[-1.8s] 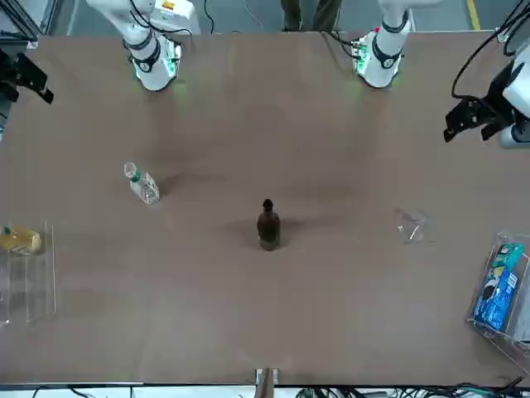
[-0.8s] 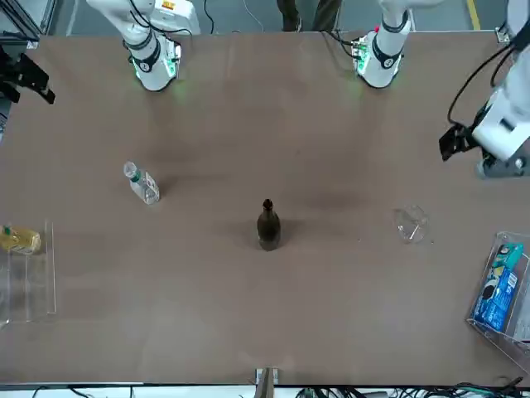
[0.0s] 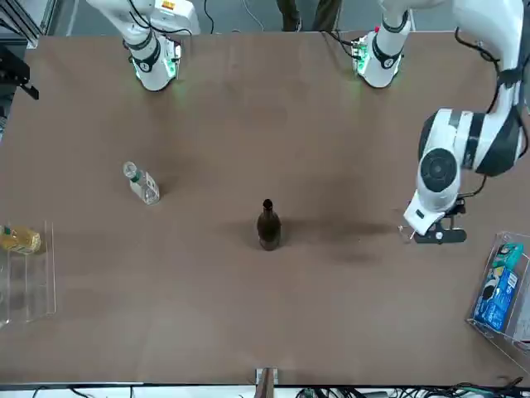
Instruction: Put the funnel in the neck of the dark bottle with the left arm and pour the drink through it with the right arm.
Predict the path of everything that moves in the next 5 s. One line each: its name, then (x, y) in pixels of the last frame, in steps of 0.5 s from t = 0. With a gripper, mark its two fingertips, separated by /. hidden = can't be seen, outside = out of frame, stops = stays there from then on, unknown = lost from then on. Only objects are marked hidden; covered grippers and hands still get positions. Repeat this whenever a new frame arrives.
clear plastic funnel: (412, 225) hidden hidden hidden hidden (402, 205) (367, 172) (330, 154) (301, 171) (276, 183) (272, 186)
left gripper: (37, 99)/(2, 116) (43, 117)/(23, 149) (65, 153)/(55, 190) (87, 170)/(83, 206) (108, 171)/(108, 202) (120, 172)/(119, 201) (128, 172)/(129, 202) (134, 173)/(138, 202) (139, 176)/(144, 203) (143, 180)/(150, 202) (145, 182)/(151, 199)
right gripper: (413, 216)/(439, 220) (410, 222)/(431, 224) (412, 224)/(427, 226) (417, 224)/(422, 226) (419, 220)/(425, 221) (410, 198)/(415, 203) (378, 167)/(382, 172) (344, 153)/(347, 158) (315, 170)/(318, 176) (290, 184)/(294, 189) (287, 187)/(290, 193)

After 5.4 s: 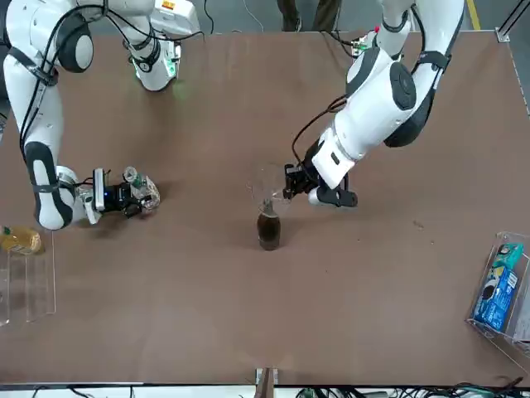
clear plastic drink bottle: (143, 190) (142, 189) (140, 189) (135, 187) (125, 185) (106, 179) (89, 171) (81, 166) (80, 166) (82, 167) (86, 160)
left gripper: (146, 182)/(152, 198) (144, 182)/(150, 198) (142, 181)/(148, 198) (137, 180)/(143, 196) (128, 177)/(133, 194) (110, 170)/(115, 189) (95, 160)/(97, 182) (89, 155)/(87, 176) (93, 156)/(81, 177) (96, 156)/(80, 174) (101, 150)/(81, 167)
right gripper: (284, 192)/(287, 197) (284, 192)/(287, 197) (284, 193)/(287, 198) (282, 194)/(286, 199) (275, 197)/(282, 202) (293, 213)/(301, 220) (314, 211)/(338, 224) (308, 189)/(331, 216) (302, 178)/(322, 212) (294, 172)/(302, 211) (281, 175)/(281, 215)

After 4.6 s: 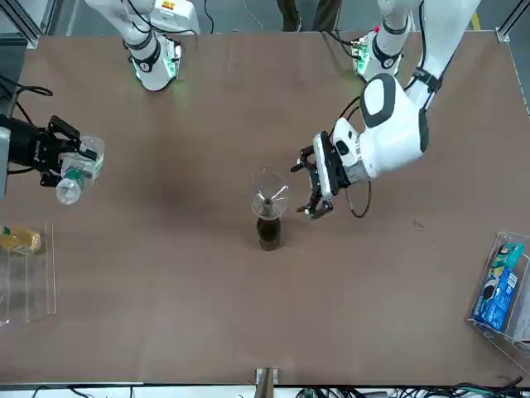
clear plastic drink bottle: (83, 167) (87, 158) (91, 154) (98, 150) (117, 144) (136, 138) (156, 132) (176, 125) (186, 120) (196, 116) (207, 115)
left gripper: (96, 156)/(79, 174) (102, 148)/(81, 165) (106, 145)/(84, 160) (113, 141)/(91, 154) (131, 134)/(109, 147) (149, 128)/(128, 139) (168, 121)/(146, 131) (188, 114)/(167, 123) (199, 110)/(177, 117) (209, 106)/(185, 112) (219, 106)/(196, 111)
right gripper: (291, 170)/(297, 211) (278, 177)/(277, 216) (278, 173)/(277, 216) (277, 171)/(277, 216) (273, 172)/(274, 218) (270, 173)/(271, 219) (266, 175)/(269, 221) (265, 181)/(268, 221) (264, 189)/(267, 218) (263, 194)/(267, 216) (263, 194)/(267, 216)

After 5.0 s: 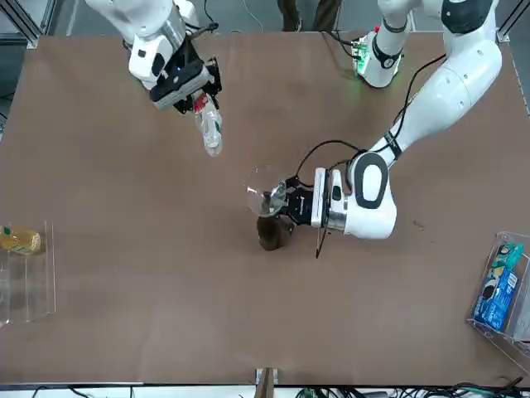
clear plastic drink bottle: (207, 115) (227, 124) (243, 129) (254, 131) (258, 129) (261, 126) (262, 127) (263, 127) (251, 139) (235, 154) (206, 178)
left gripper: (219, 106)/(196, 111) (239, 114)/(217, 118) (254, 118)/(234, 122) (264, 120)/(244, 124) (268, 120)/(248, 123) (271, 117)/(251, 120) (273, 117)/(252, 121) (274, 117)/(253, 120) (261, 127)/(240, 132) (245, 141)/(224, 147) (214, 161)/(193, 171)
right gripper: (263, 194)/(267, 216) (263, 194)/(267, 216) (263, 194)/(267, 216) (263, 194)/(267, 217) (263, 195)/(267, 217) (264, 195)/(267, 217) (264, 195)/(267, 217) (264, 195)/(267, 217) (265, 192)/(267, 221) (267, 188)/(269, 225) (269, 187)/(272, 230)

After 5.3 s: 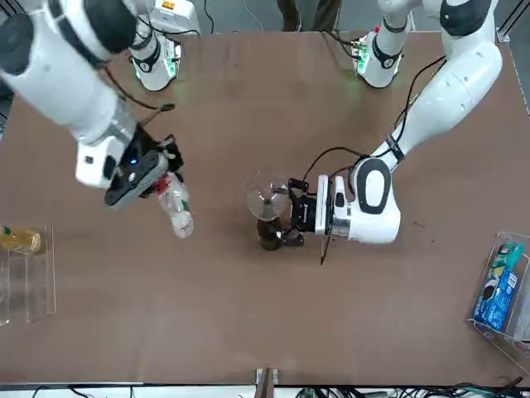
clear plastic drink bottle: (175, 200) (124, 209) (117, 207) (120, 201) (129, 197) (144, 193) (150, 189) stops
left gripper: (183, 181)/(161, 195) (137, 196)/(117, 214) (127, 194)/(114, 215) (126, 188)/(122, 212) (131, 184)/(134, 208) (145, 183)/(150, 202) (151, 180)/(156, 199) (151, 179)/(156, 198) (148, 176)/(155, 200) (141, 170)/(147, 205) (134, 170)/(138, 206)
right gripper: (272, 188)/(276, 235) (314, 195)/(308, 233) (353, 189)/(355, 226) (391, 179)/(405, 217) (420, 170)/(446, 202) (435, 164)/(470, 179) (442, 164)/(480, 169) (456, 146)/(495, 149) (455, 145)/(494, 148) (456, 155)/(495, 157) (458, 158)/(497, 160)

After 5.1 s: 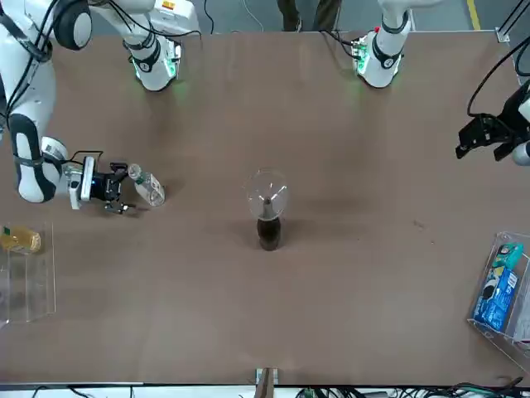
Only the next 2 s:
left gripper: (132, 170)/(136, 206) (113, 166)/(109, 199) (83, 150)/(76, 185) (67, 136)/(49, 163) (60, 123)/(27, 129)

